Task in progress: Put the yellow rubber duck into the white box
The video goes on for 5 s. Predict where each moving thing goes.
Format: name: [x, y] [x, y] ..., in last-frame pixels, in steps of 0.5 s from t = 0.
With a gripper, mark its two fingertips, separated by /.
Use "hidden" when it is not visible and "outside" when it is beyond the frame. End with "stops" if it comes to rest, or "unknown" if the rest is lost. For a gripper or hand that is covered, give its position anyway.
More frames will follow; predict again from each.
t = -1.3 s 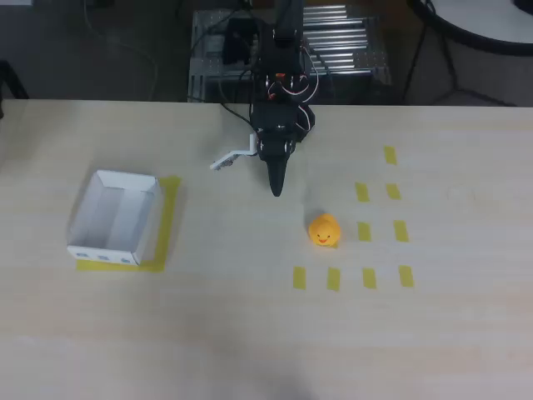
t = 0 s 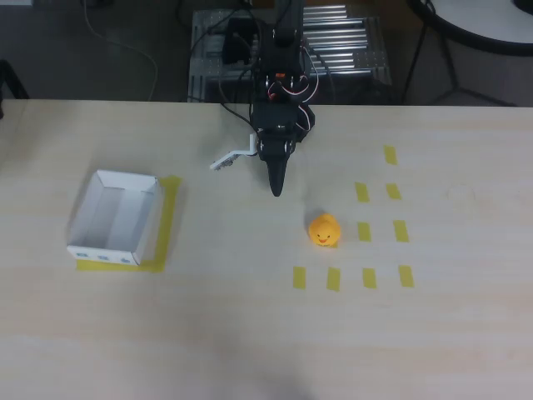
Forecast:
yellow rubber duck: [325, 230] [325, 230] [325, 230] [325, 230] [325, 230] [325, 230] [325, 230] [285, 214] [235, 194] [186, 174] [119, 193]
gripper: [279, 198]/[279, 198] [279, 198]/[279, 198] [279, 198]/[279, 198] [279, 198]/[279, 198] [279, 200]/[279, 200] [290, 210]/[308, 226] [311, 214]/[342, 236] [318, 226]/[342, 243] [326, 232]/[332, 237] [194, 178]/[193, 178] [108, 187]/[103, 190]

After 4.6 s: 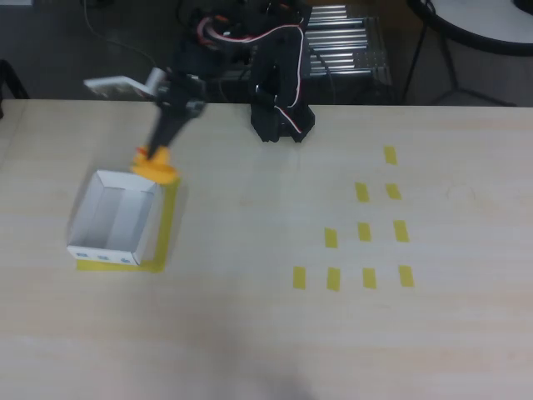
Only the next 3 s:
yellow rubber duck: [154, 166] [111, 200] [113, 214] [112, 219] stops
gripper: [159, 165]/[156, 165] [109, 194]/[105, 197] [112, 208]/[106, 215] [113, 210]/[105, 218] [227, 152]/[227, 152] [284, 201]/[284, 201] [284, 202]/[284, 202]

